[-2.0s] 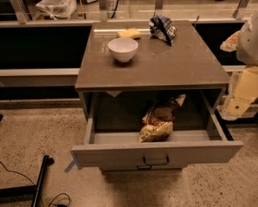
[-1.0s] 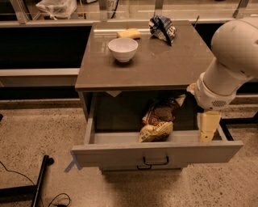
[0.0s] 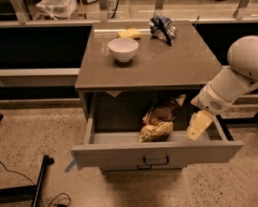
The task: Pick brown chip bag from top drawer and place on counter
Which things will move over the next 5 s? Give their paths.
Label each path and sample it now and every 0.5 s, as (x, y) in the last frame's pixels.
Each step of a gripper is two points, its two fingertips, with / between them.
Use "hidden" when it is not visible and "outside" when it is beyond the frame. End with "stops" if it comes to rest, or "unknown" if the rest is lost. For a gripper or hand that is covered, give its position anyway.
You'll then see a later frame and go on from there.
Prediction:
brown chip bag: (160, 118) (160, 118) (160, 118) (160, 118) (158, 119) (156, 118) (154, 114) (158, 107) (170, 96) (181, 91) (180, 89)
robot gripper: (188, 142)/(191, 103) (171, 135)/(187, 105) (161, 129)/(178, 102) (154, 134)/(171, 106) (150, 135)/(160, 116) (149, 132)/(153, 122) (154, 124)/(155, 118) (160, 104)/(162, 98) (173, 81)/(175, 75) (182, 71)/(181, 65) (178, 69)/(177, 64)

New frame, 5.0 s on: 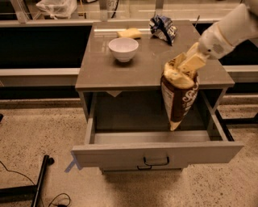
brown chip bag: (180, 89) (179, 88) (178, 77) (175, 60) (176, 37) (171, 37) (170, 38) (172, 42) (182, 46) (179, 47) (175, 51)
robot gripper: (178, 69)/(177, 64) (179, 66)/(178, 61) (180, 52)/(179, 46) (182, 31)/(180, 24) (177, 12)/(175, 6) (175, 10)/(175, 4) (174, 16)/(174, 9) (179, 22)/(179, 15) (195, 29)/(194, 23) (193, 30)/(192, 24) (191, 39)/(191, 24)

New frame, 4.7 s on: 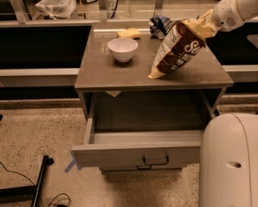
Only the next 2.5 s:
brown chip bag: (179, 48) (173, 52) (167, 57) (164, 57) (164, 58) (164, 59)
robot gripper: (192, 31)/(191, 25) (190, 44)/(190, 23) (188, 57)/(189, 22) (186, 58)/(187, 23) (187, 55)/(195, 16) (189, 53)/(200, 12)

